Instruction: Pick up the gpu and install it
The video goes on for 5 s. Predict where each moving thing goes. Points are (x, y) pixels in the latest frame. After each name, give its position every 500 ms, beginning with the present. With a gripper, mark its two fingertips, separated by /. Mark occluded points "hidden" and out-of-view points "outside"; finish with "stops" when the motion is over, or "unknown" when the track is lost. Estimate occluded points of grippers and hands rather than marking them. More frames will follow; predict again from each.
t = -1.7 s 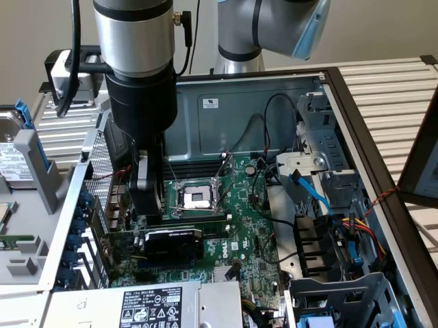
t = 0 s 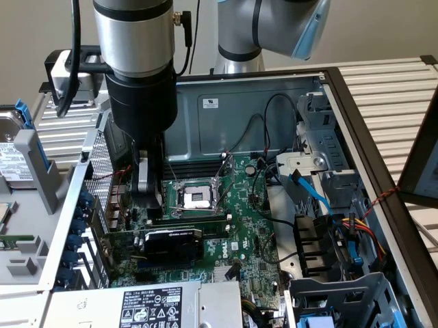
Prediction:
black robot gripper: (155, 218)/(155, 210) (152, 217)/(153, 210) (150, 217)/(151, 211) (148, 216)/(148, 211) (146, 217)/(146, 213) (147, 222)/(148, 218) (148, 226)/(149, 222) (148, 230)/(149, 226) stops

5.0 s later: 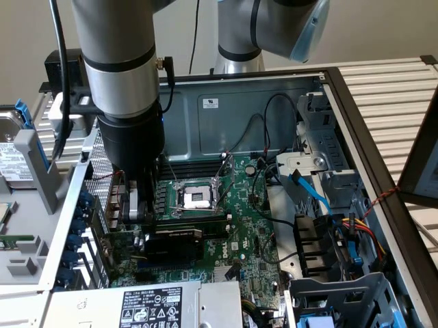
black robot gripper: (148, 233)/(149, 229) (147, 233)/(148, 229) (147, 233)/(148, 229) (146, 234)/(147, 230) (148, 231)/(148, 227) (149, 229)/(150, 225) (156, 229)/(156, 225) (164, 231)/(164, 227) stops

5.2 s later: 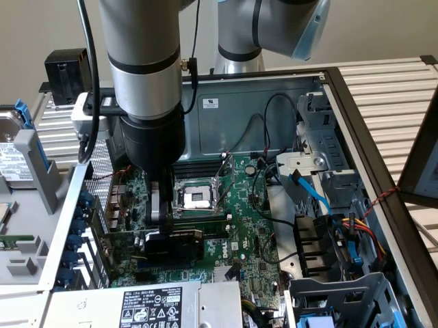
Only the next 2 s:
black robot gripper: (166, 234)/(166, 230) (164, 229)/(165, 225) (162, 223)/(163, 219) (161, 213)/(162, 209) (160, 207)/(161, 203)

